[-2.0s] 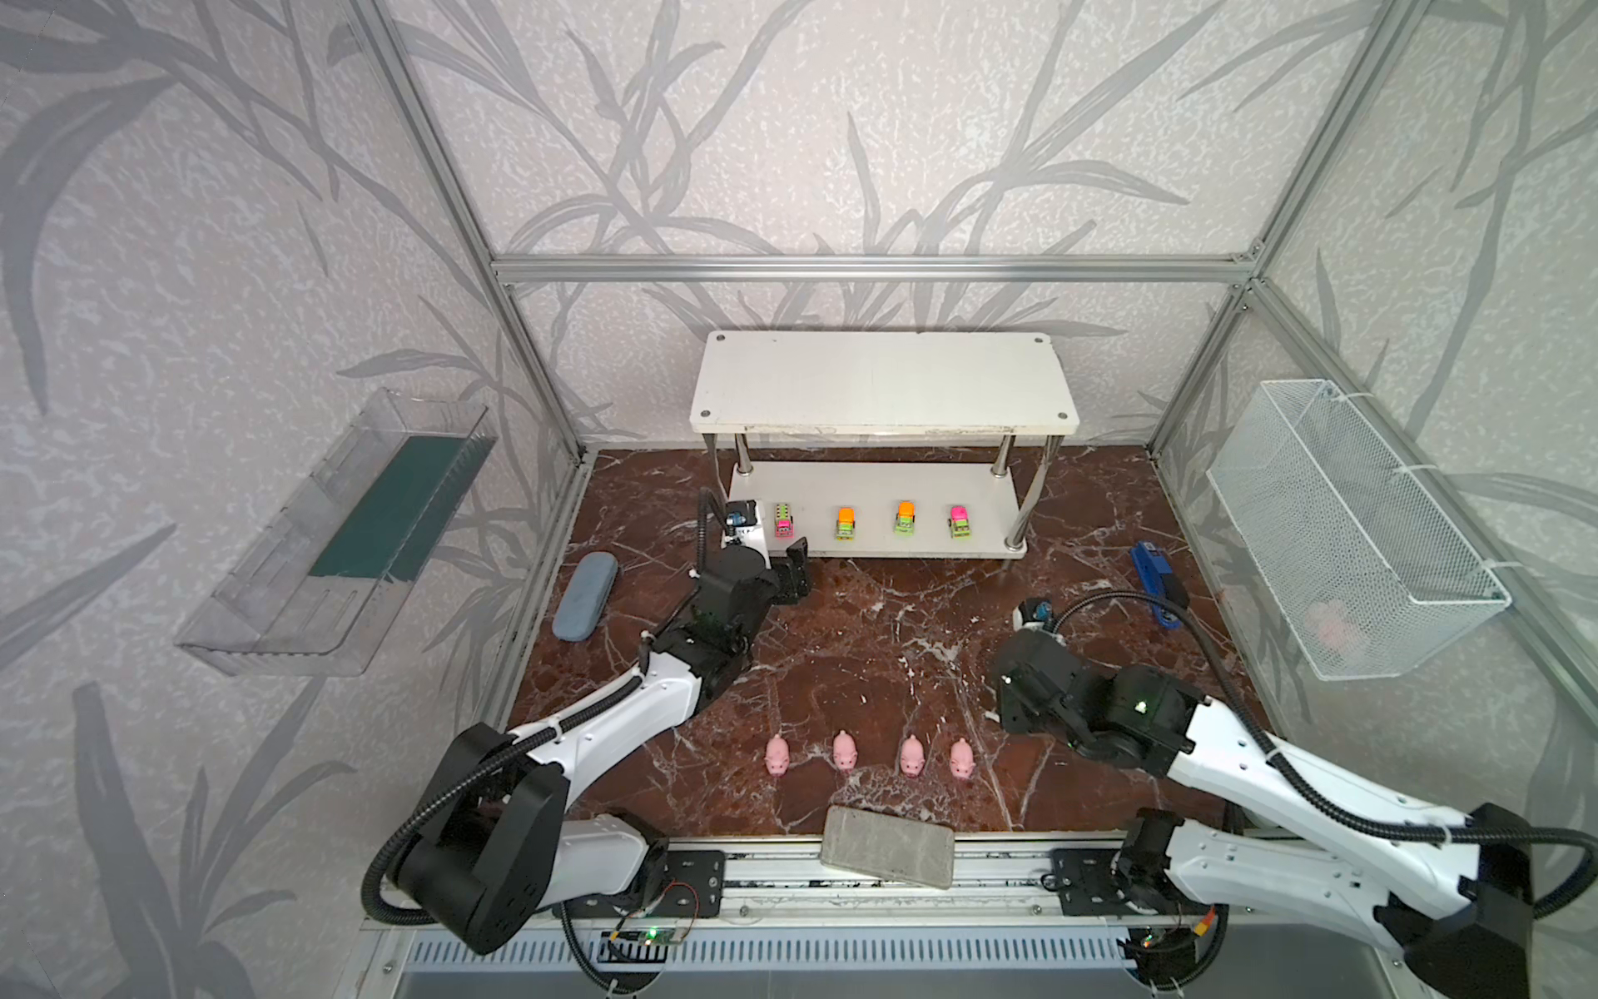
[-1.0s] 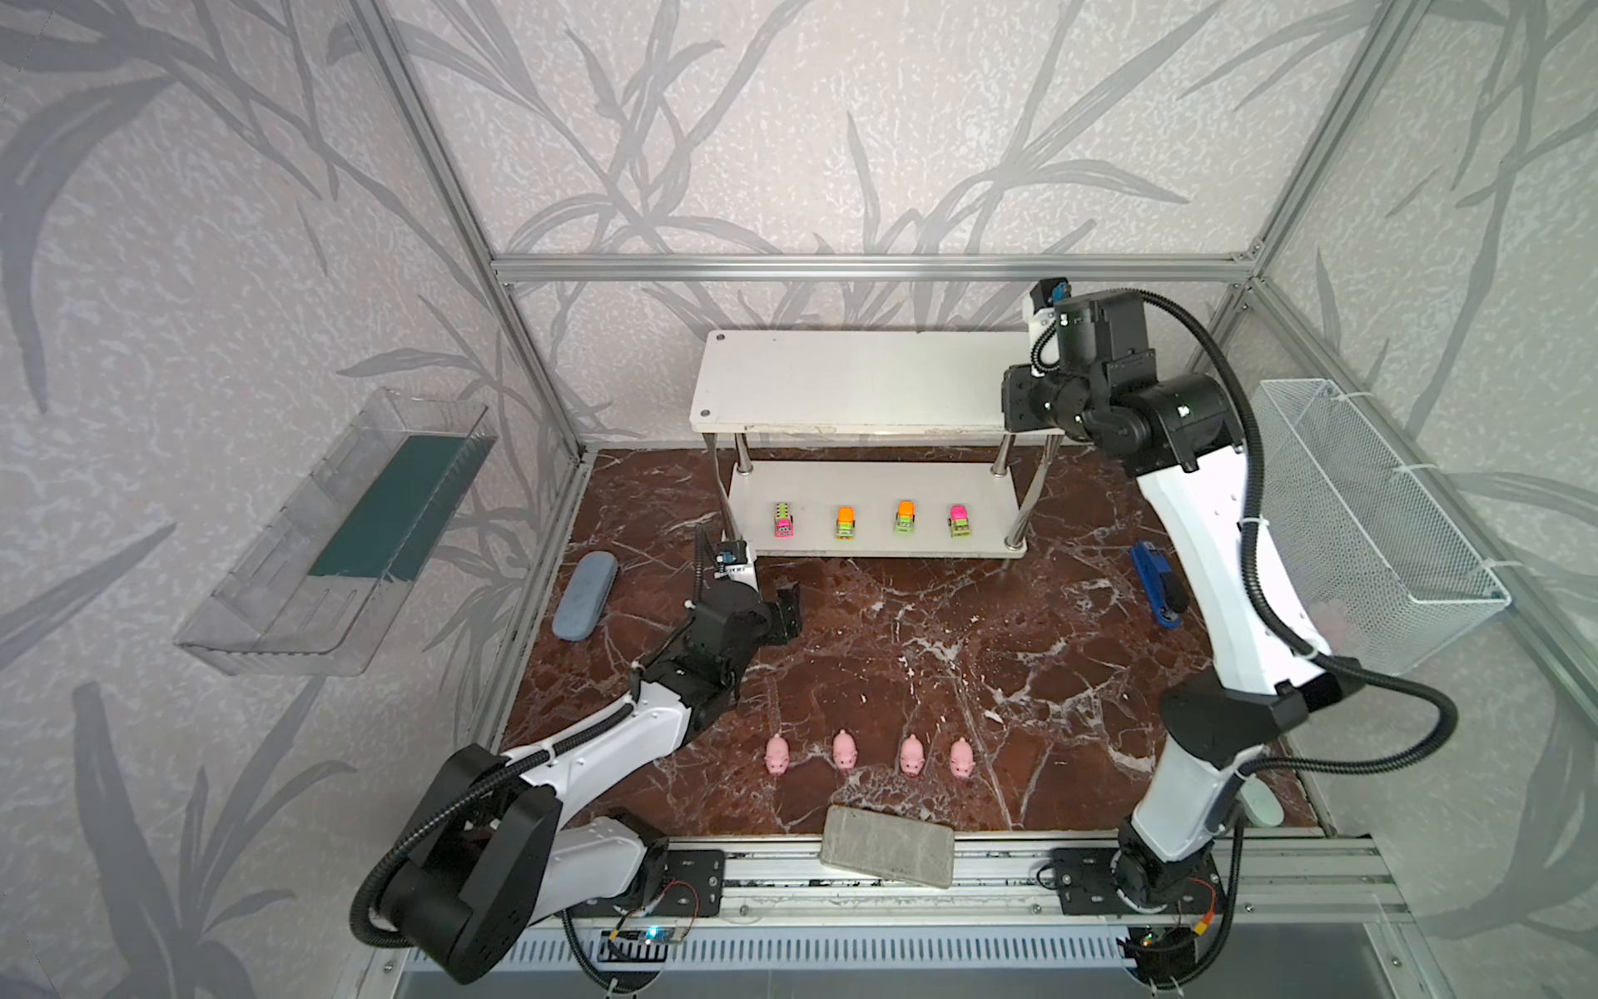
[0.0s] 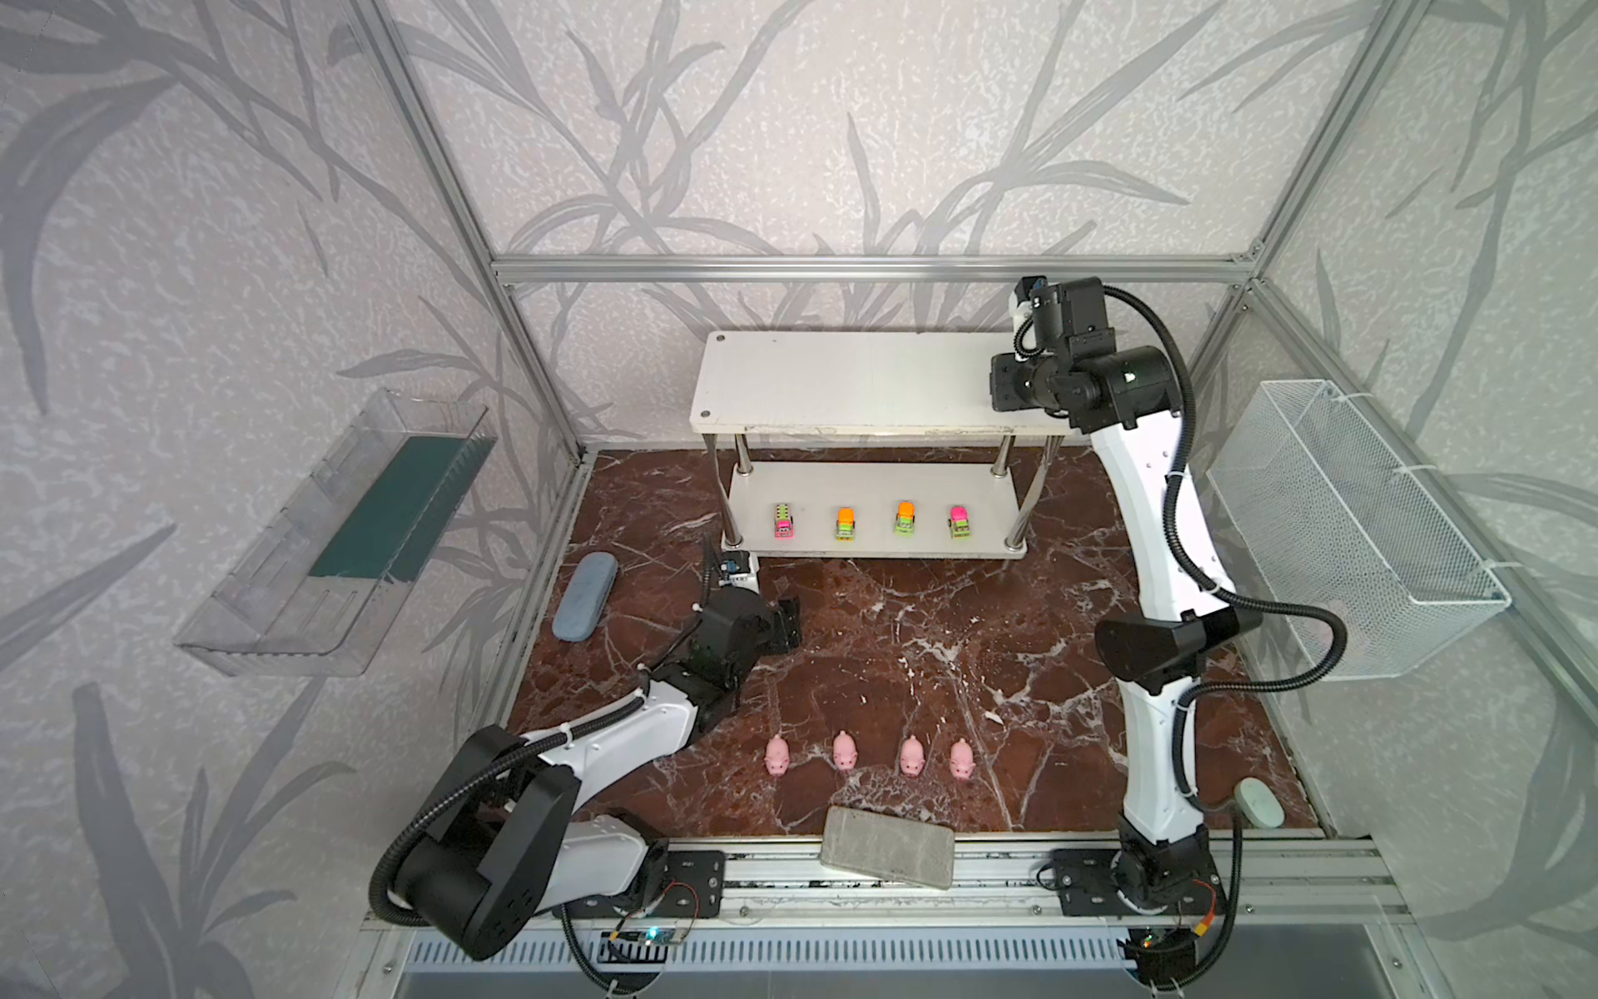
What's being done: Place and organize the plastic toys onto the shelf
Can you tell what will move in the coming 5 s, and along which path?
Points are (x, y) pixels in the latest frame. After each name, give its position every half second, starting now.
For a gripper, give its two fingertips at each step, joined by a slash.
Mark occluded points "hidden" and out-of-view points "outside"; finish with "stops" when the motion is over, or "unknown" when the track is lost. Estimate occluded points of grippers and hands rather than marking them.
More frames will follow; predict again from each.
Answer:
robot's right gripper: (991, 378)/(1014, 376) (980, 383)/(1015, 380) (986, 349)/(1033, 345) (1076, 407)/(1132, 402) (985, 642)/(1030, 627) (952, 727)/(994, 718) (939, 762)/(978, 752) (946, 766)/(970, 760) (941, 742)/(961, 736) (918, 559)/(939, 551) (922, 400)/(944, 394)

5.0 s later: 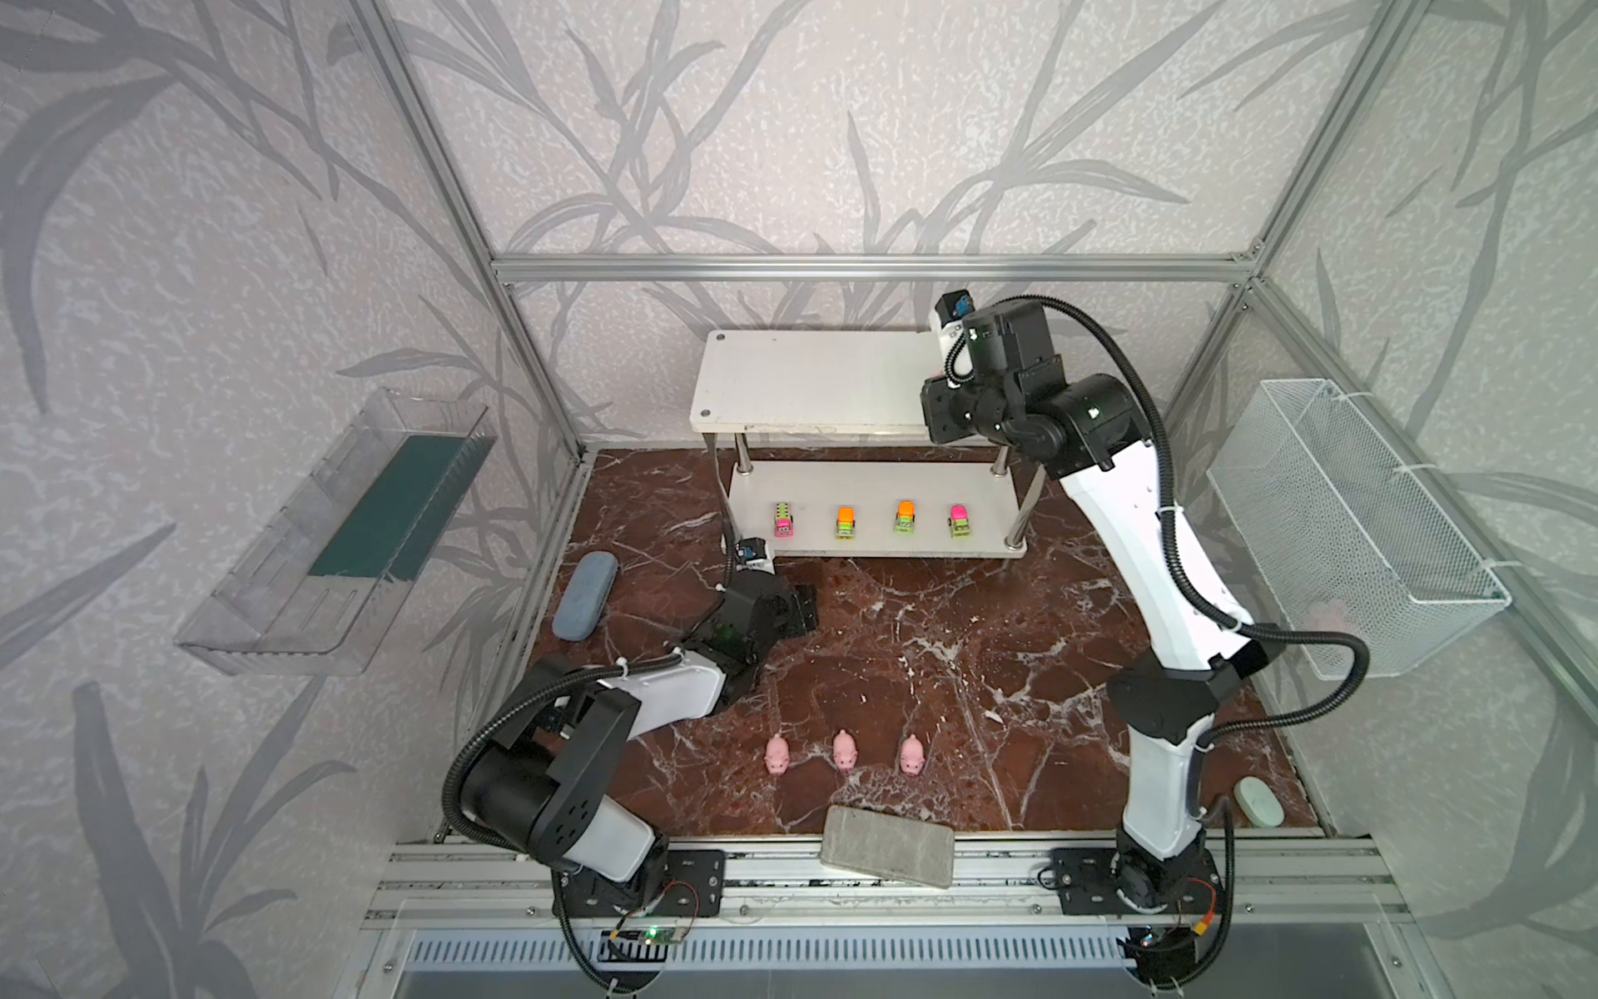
robot's right gripper: (923, 396)/(945, 390) (932, 399)/(952, 394) (936, 395)/(957, 390) (940, 388)/(961, 384) (929, 389)/(956, 383) (920, 379)/(962, 372) (941, 315)/(990, 308) (965, 511)/(1010, 486) (956, 668)/(996, 647) (900, 766)/(936, 741) (887, 773)/(921, 751)

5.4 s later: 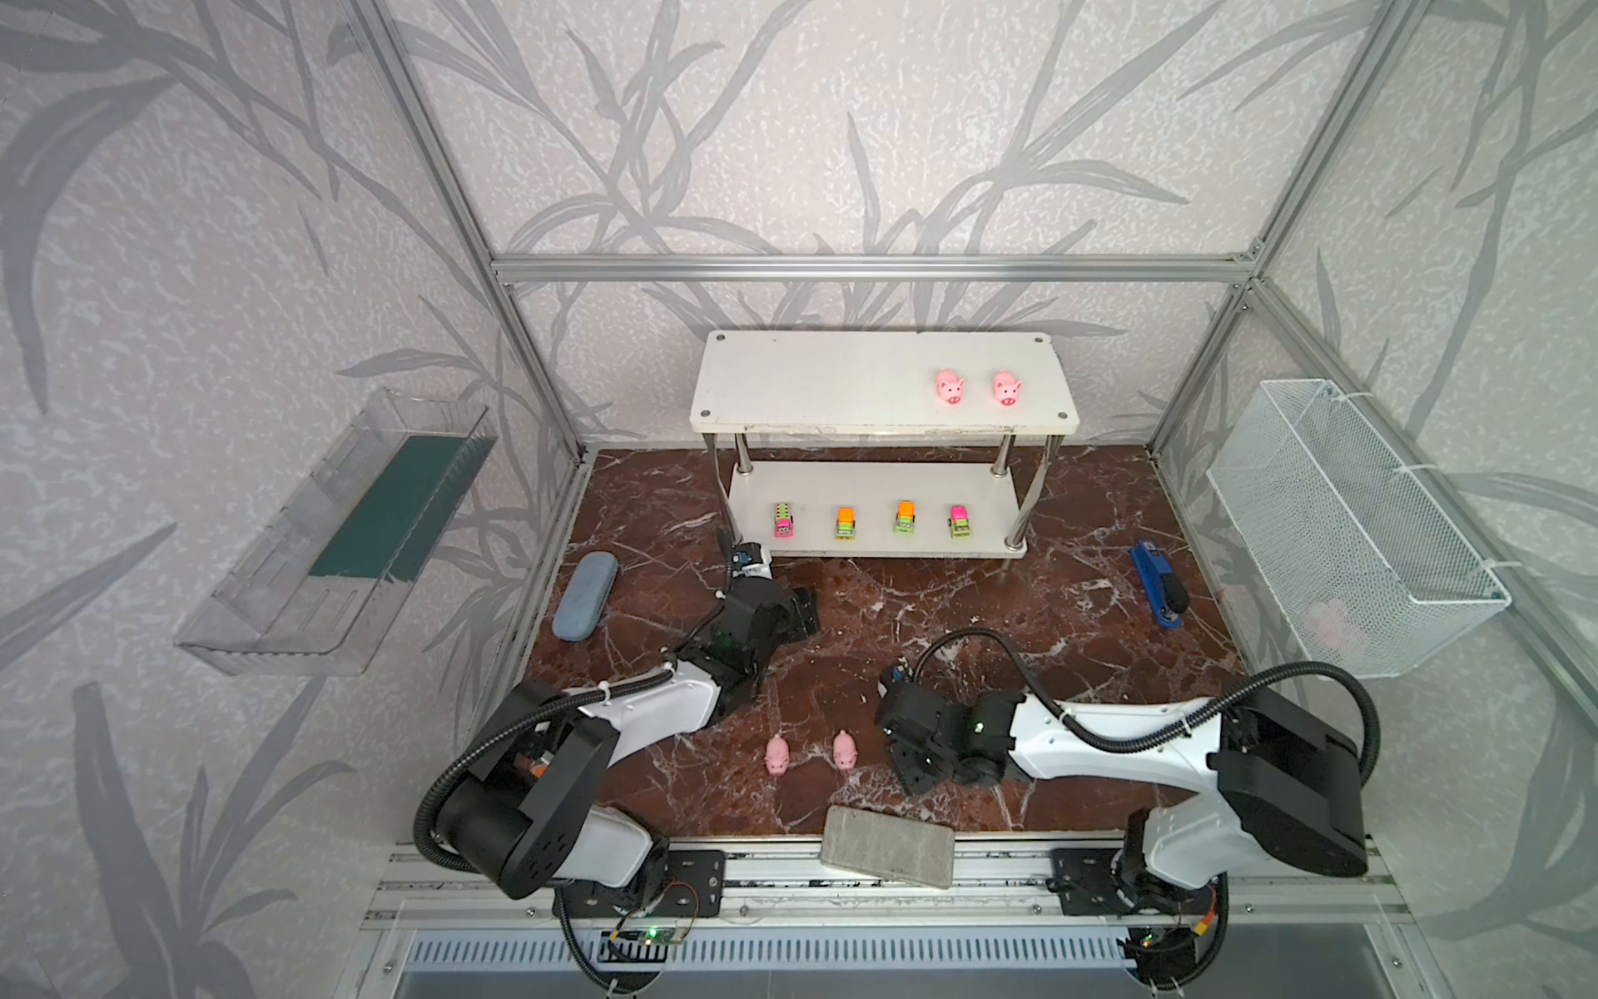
pink toy pig: hidden hidden hidden (926, 462) (896, 391) (890, 377) (895, 382) (896, 382) (896, 382) hidden hidden
robot's right gripper: (893, 766)/(922, 749) (904, 760)/(920, 752) (903, 655)/(919, 647) (911, 472)/(931, 465) (874, 391)/(894, 383) (877, 381)/(896, 373) (890, 379)/(908, 372) (887, 381)/(906, 374) (883, 385)/(904, 377) (884, 386)/(909, 377) (878, 376)/(919, 363)

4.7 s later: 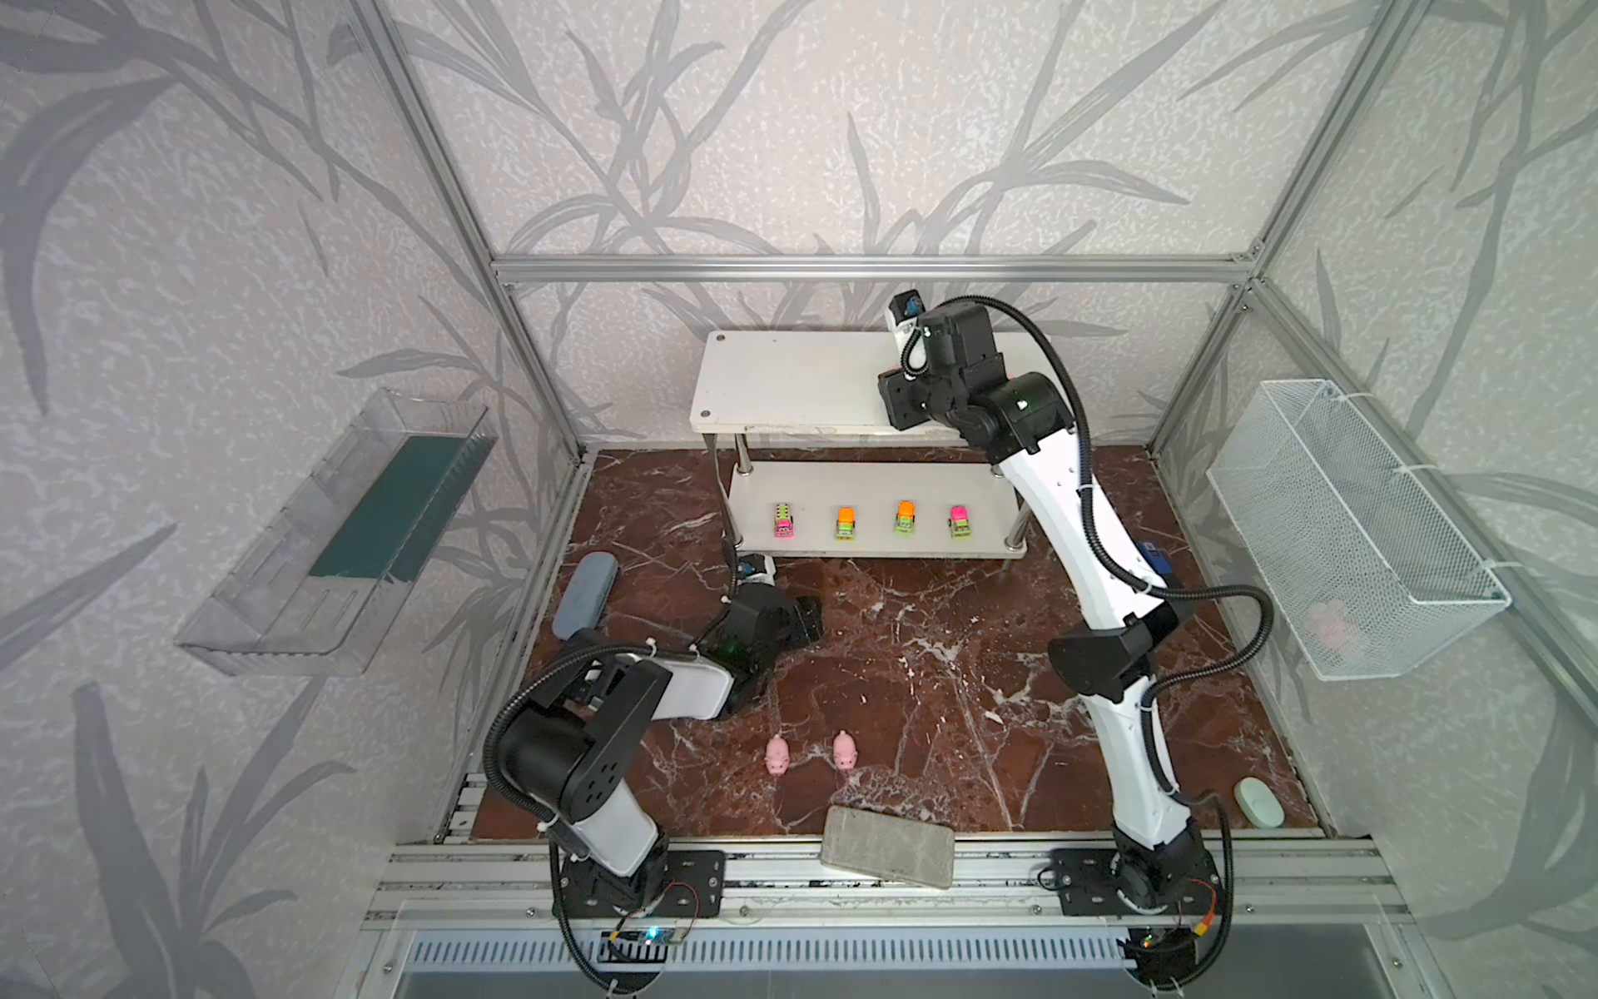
robot's left gripper: (783, 610)/(819, 600) (784, 609)/(820, 600) (783, 609)/(819, 600) (775, 608)/(811, 598) (763, 667)/(802, 657) (753, 763)/(797, 756) (753, 766)/(793, 760) (768, 759)/(801, 755) (774, 759)/(796, 756) (768, 745)/(788, 743) (770, 655)/(790, 653)
robot's right gripper: (880, 385)/(913, 373) (878, 370)/(918, 358) (883, 327)/(923, 317) (921, 399)/(959, 380) (946, 604)/(979, 578) (907, 631)/(936, 612) (899, 631)/(927, 613) stops

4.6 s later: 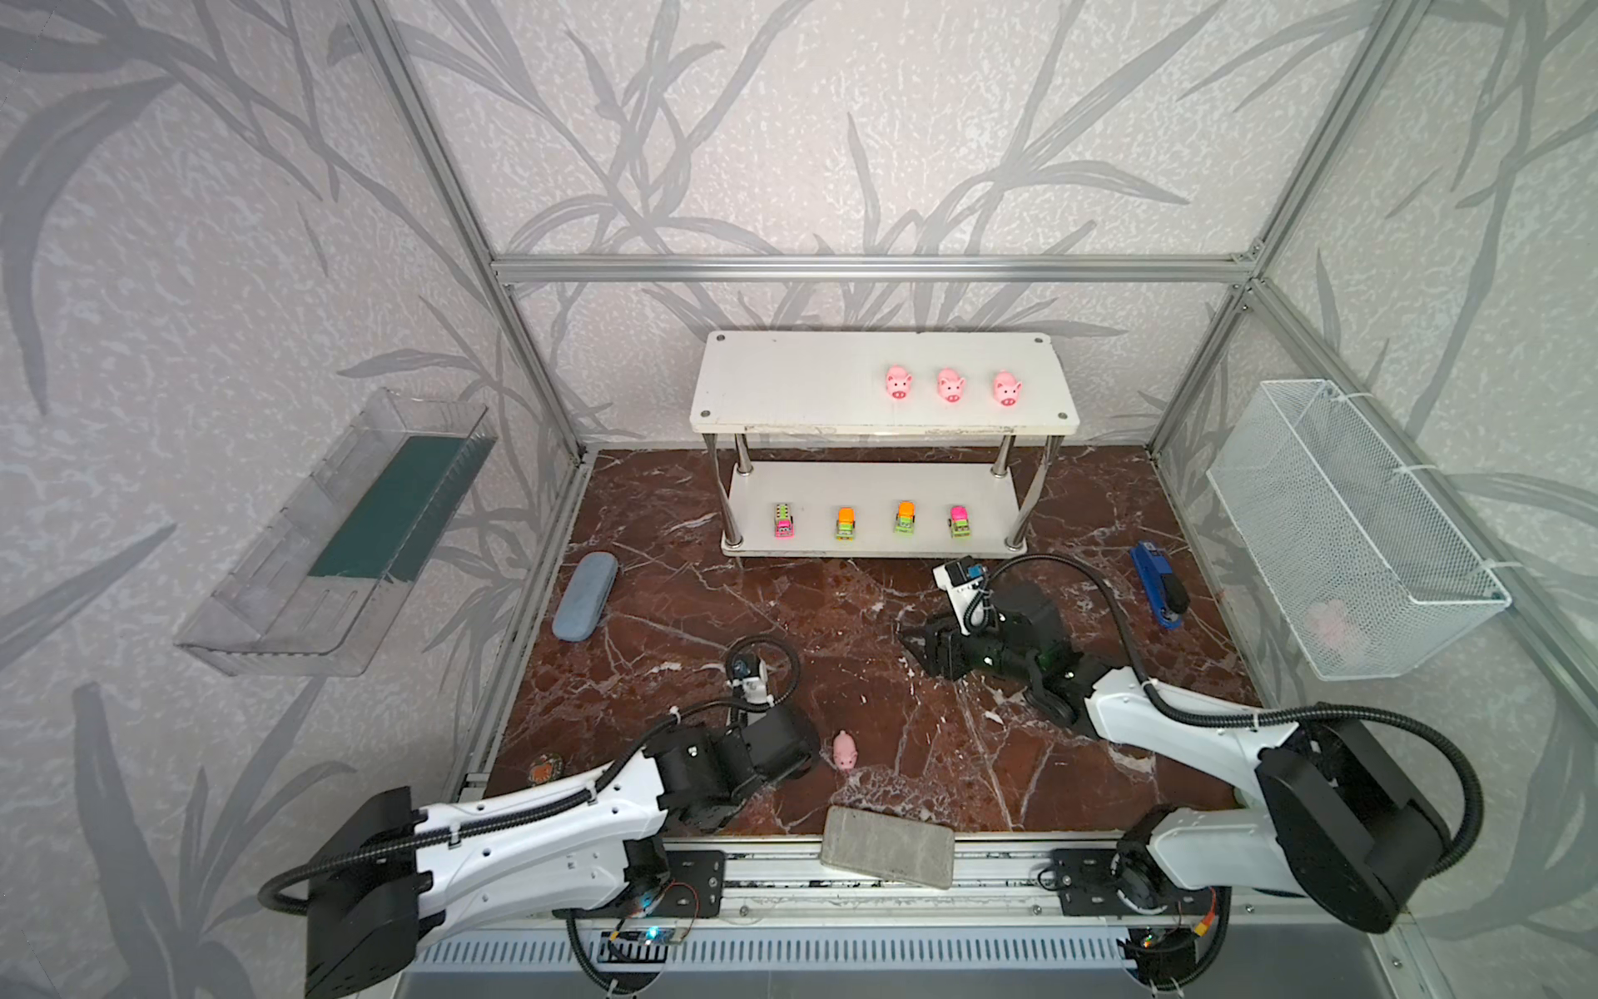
robot's left gripper: (767, 733)/(787, 730) (774, 620)/(794, 618) (804, 456)/(827, 456) (812, 373)/(834, 372) (827, 372)/(848, 372) (823, 373)/(844, 372) (821, 375)/(844, 375) (810, 367)/(853, 366) (754, 368)/(807, 368) (732, 574)/(781, 574) (798, 711)/(846, 715)

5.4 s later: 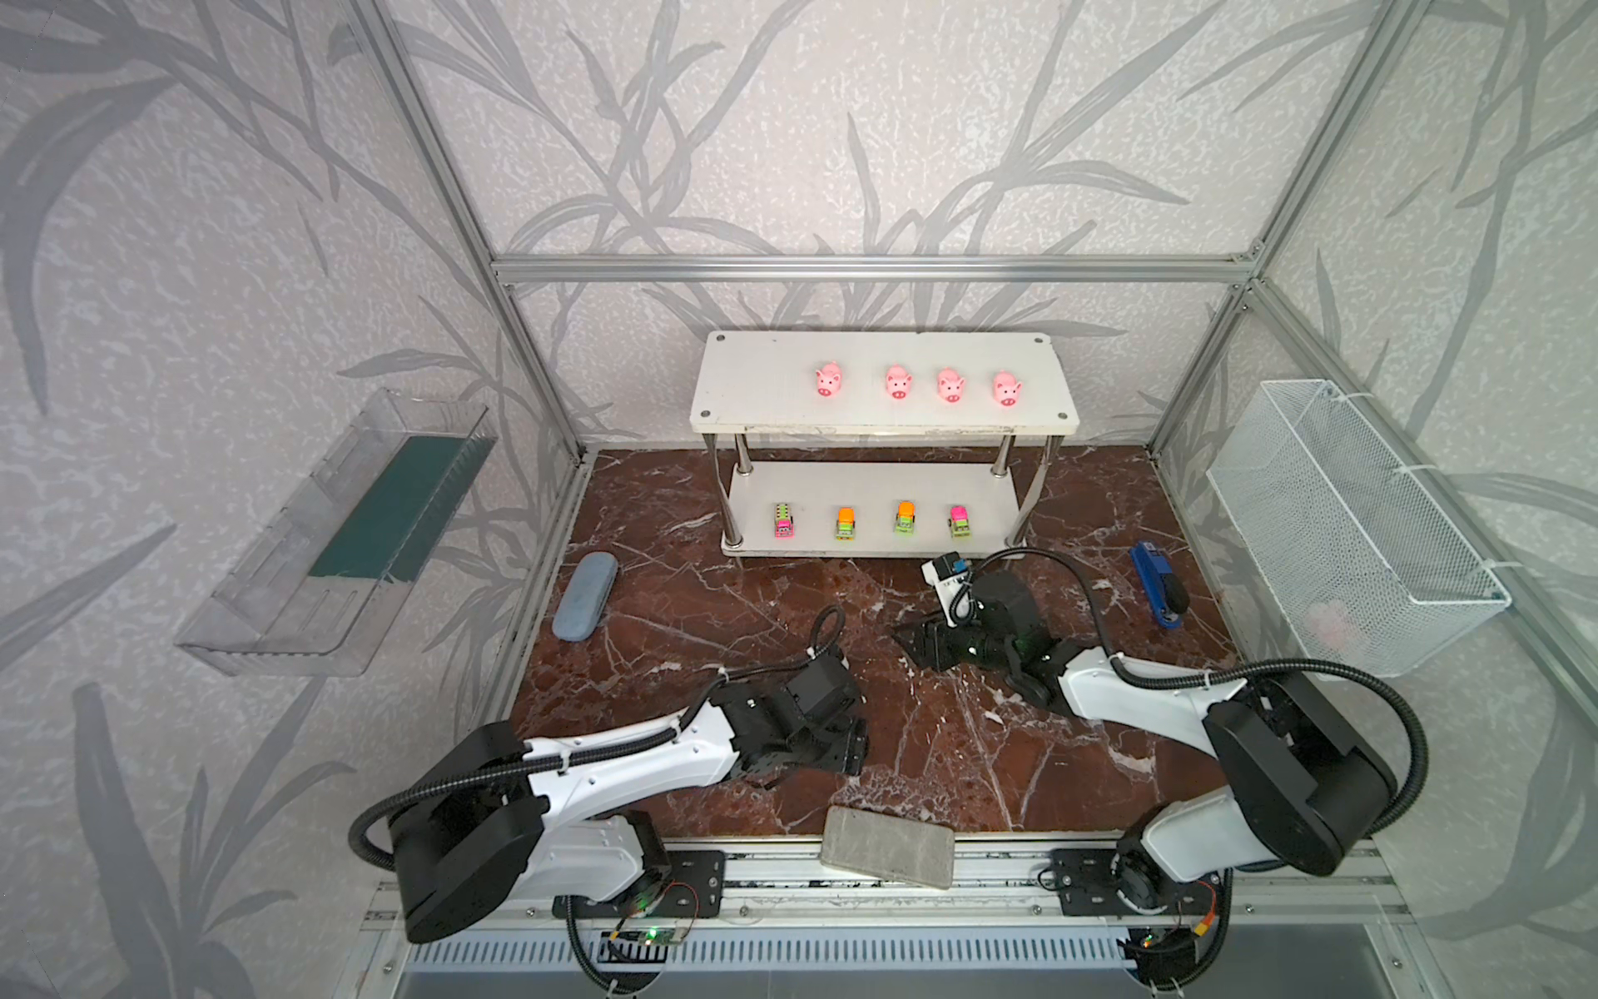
robot's left gripper: (823, 740)/(870, 748) (825, 750)/(865, 758) (829, 751)/(853, 758) (817, 752)/(841, 764) (818, 748)/(838, 757) (821, 648)/(842, 656) (756, 429)/(781, 432) (749, 387)/(771, 389) (748, 376)/(771, 376) stops

